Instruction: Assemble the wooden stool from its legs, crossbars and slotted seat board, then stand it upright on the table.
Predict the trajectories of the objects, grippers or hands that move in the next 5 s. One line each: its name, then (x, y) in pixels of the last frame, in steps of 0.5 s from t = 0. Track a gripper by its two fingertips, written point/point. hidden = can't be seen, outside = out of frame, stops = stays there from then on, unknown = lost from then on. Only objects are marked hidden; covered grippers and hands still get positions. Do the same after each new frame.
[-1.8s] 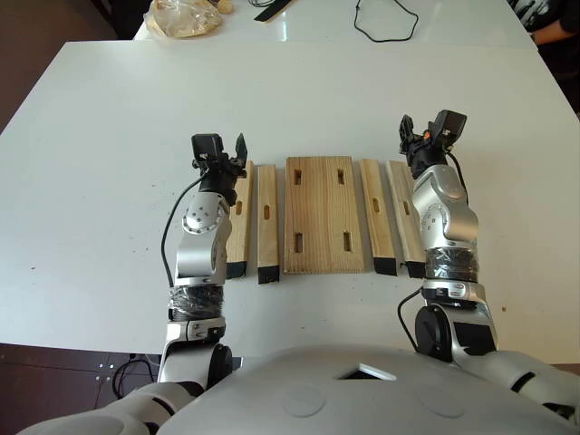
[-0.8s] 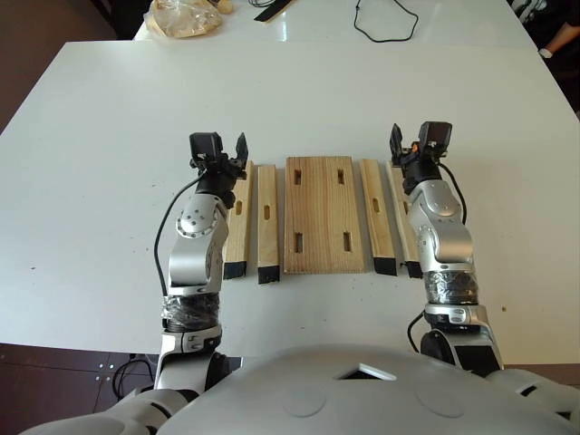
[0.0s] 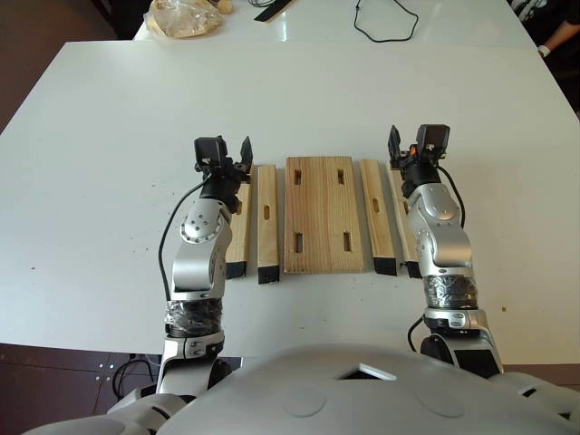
short wooden crossbar with black tape: hidden hidden (435, 220) (435, 220) (437, 220) (432, 189) (423, 136) (414, 83) (380, 122) (348, 174) (347, 186)
left gripper: (220, 136)/(248, 136) (221, 136)/(249, 136) (207, 147)/(236, 145) (196, 154)/(227, 151) (195, 156)/(225, 153) (215, 147)/(245, 149) (247, 132)/(276, 143) (279, 117)/(307, 137) (327, 127)/(345, 163) (367, 142)/(376, 188) (364, 156)/(370, 184)
right gripper: (393, 125)/(422, 127) (392, 125)/(421, 127) (420, 169)/(449, 161) (430, 212)/(457, 200) (428, 229)/(453, 219) (424, 203)/(448, 193) (417, 157)/(439, 148) (411, 112)/(430, 102) (391, 155)/(401, 136) (372, 209)/(373, 181) (369, 221)/(370, 192)

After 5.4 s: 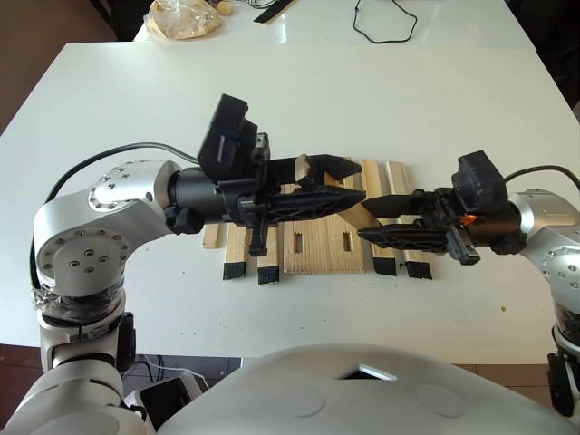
short wooden crossbar with black tape: (343, 198) (275, 192) (208, 185) (215, 191) (223, 196) (224, 197) (224, 195) (215, 196) (216, 189) (223, 202) (227, 210)
slotted wooden leg with black tip: (239, 219) (239, 219) (239, 219) (239, 219) (239, 219) (239, 219) (239, 219) (239, 219) (239, 219) (239, 230) (240, 235)
left gripper: (362, 168)/(366, 195) (289, 168)/(295, 190) (217, 169)/(224, 185) (226, 176)/(230, 193) (235, 183)/(236, 201) (236, 184)/(237, 202) (236, 183)/(237, 201) (228, 185)/(229, 202) (229, 179)/(230, 196) (237, 192)/(238, 209) (242, 198)/(243, 216)
right gripper: (357, 233)/(361, 203) (363, 217)/(368, 189) (370, 202)/(375, 176) (366, 209)/(371, 182) (362, 215)/(368, 189) (360, 218)/(367, 192) (360, 220)/(367, 194) (360, 221)/(367, 196) (358, 226)/(365, 200) (356, 231)/(362, 205) (355, 235)/(361, 209)

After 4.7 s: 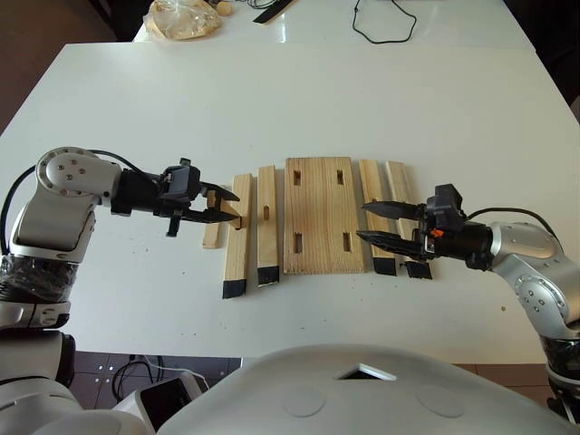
left gripper: (240, 199)/(241, 217) (244, 198)/(245, 215) (247, 220)/(252, 237) (238, 186)/(250, 210) (223, 136)/(242, 163) (208, 86)/(232, 108) (227, 106)/(248, 124) (238, 122)/(257, 139) (235, 92)/(259, 120) (246, 186)/(263, 216) (248, 268)/(258, 295)
right gripper: (355, 233)/(362, 207) (355, 236)/(361, 210) (356, 234)/(361, 208) (357, 231)/(361, 205) (358, 227)/(362, 201) (358, 222)/(363, 197) (357, 224)/(361, 198) (354, 228)/(358, 202) (357, 221)/(361, 195) (370, 178)/(381, 157) (374, 155)/(391, 138)

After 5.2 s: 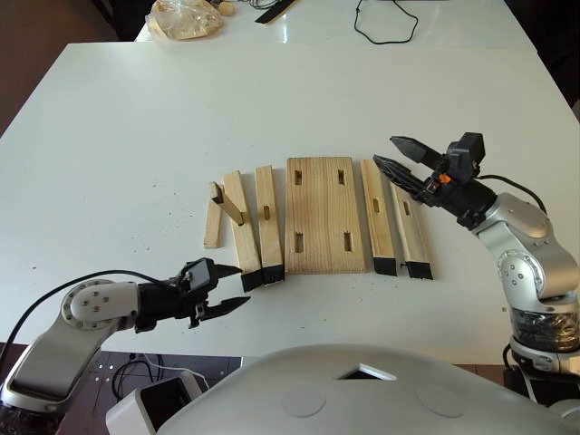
short wooden crossbar with black tape: (227, 205) (231, 204) (233, 203) (227, 203) (227, 203) (227, 203) (217, 193) (209, 137) (207, 53) (242, 5) (333, 11)
short wooden crossbar: (213, 217) (213, 217) (213, 217) (213, 217) (213, 217) (213, 217) (211, 210) (210, 205) stops
slotted wooden leg with black tip: (242, 230) (242, 229) (243, 229) (241, 229) (241, 229) (241, 229) (232, 220) (231, 166) (240, 85) (287, 45) (391, 67)
left gripper: (242, 270)/(251, 297) (250, 266)/(257, 293) (251, 257)/(258, 284) (229, 232)/(244, 256) (226, 232)/(251, 239) (223, 254)/(251, 261) (211, 245)/(236, 250) (204, 196)/(230, 203) (208, 127)/(239, 139) (237, 94)/(269, 116) (305, 113)/(332, 156)
right gripper: (372, 156)/(390, 139) (401, 91)/(423, 81) (422, 49)/(449, 45) (418, 97)/(442, 92) (412, 108)/(438, 101) (412, 112)/(437, 104) (407, 117)/(430, 109) (400, 110)/(422, 100) (395, 92)/(415, 78) (394, 86)/(412, 67) (401, 99)/(417, 73)

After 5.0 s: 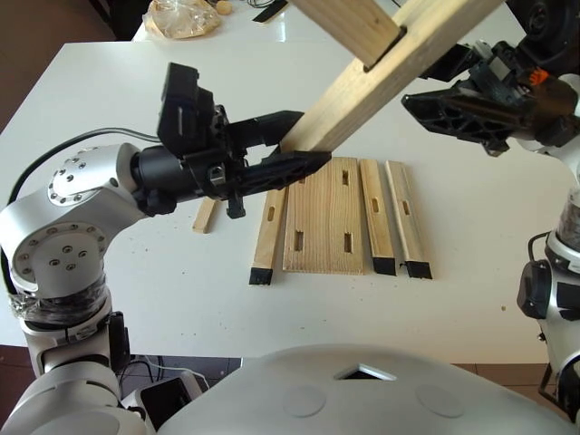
short wooden crossbar with black tape: (333, 11) (322, 34) (306, 53) (327, 65) (336, 124) (342, 195) (336, 213) (330, 217) (323, 214) stops
slotted wooden leg with black tip: (391, 67) (416, 86) (421, 93) (427, 92) (420, 136) (410, 192) (399, 205) (391, 207) (382, 202) stops
left gripper: (305, 113)/(332, 156) (309, 137)/(331, 180) (316, 150)/(335, 192) (291, 156)/(310, 194) (276, 174)/(294, 208) (263, 194)/(281, 225) (266, 201)/(283, 231) (269, 204)/(286, 234) (271, 204)/(288, 233) (256, 197)/(274, 225) (240, 188)/(262, 215)
right gripper: (401, 99)/(417, 73) (395, 130)/(410, 100) (385, 139)/(391, 84) (386, 127)/(396, 84) (387, 167)/(395, 132) (389, 219)/(392, 193) (380, 229)/(383, 205) (373, 232)/(377, 207) (365, 230)/(369, 206) (372, 246)/(374, 216) (383, 247)/(387, 216)

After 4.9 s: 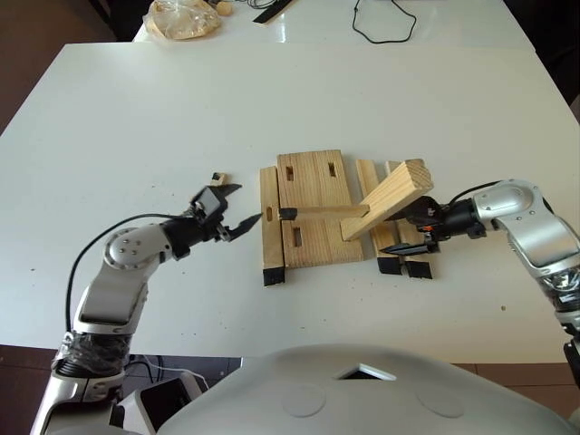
short wooden crossbar: (210, 202) (210, 202) (210, 202) (210, 202) (210, 201) (207, 194) (227, 40) (210, 127) (208, 212) stops
left gripper: (242, 186)/(263, 213) (233, 197)/(257, 221) (192, 203)/(223, 215) (179, 211)/(211, 219) (192, 213)/(214, 219) (195, 203)/(208, 208) (211, 40)/(241, 43) (193, 138)/(212, 143) (194, 210)/(211, 220) (207, 180)/(229, 192) (210, 184)/(234, 198)
right gripper: (380, 250)/(382, 218) (398, 235)/(406, 206) (403, 231)/(415, 205) (401, 231)/(415, 205) (399, 227)/(414, 202) (411, 204)/(425, 176) (444, 71)/(454, 40) (419, 86)/(434, 55) (415, 126)/(437, 100) (419, 216)/(442, 202) (401, 250)/(424, 239)

